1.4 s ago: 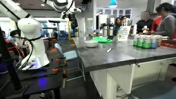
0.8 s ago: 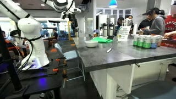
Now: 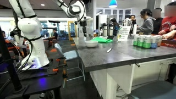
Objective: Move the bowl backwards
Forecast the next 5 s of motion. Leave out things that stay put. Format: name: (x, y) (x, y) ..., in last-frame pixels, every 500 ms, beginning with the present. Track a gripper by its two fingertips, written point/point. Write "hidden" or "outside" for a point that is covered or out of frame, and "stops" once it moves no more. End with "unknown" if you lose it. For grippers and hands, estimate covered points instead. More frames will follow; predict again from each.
white bowl: (91, 44) (91, 44) (91, 44) (91, 44) (91, 43) (92, 42) (95, 42) (99, 43) stops
gripper: (86, 37)/(85, 36) (92, 42)/(92, 40) (93, 43)/(93, 41) (93, 46)/(93, 44) (91, 46)/(91, 45) (92, 44)/(92, 44) (96, 43)/(96, 43) (100, 45)/(100, 45) (101, 46)/(101, 45) (102, 40)/(101, 38) (97, 32)/(95, 33)

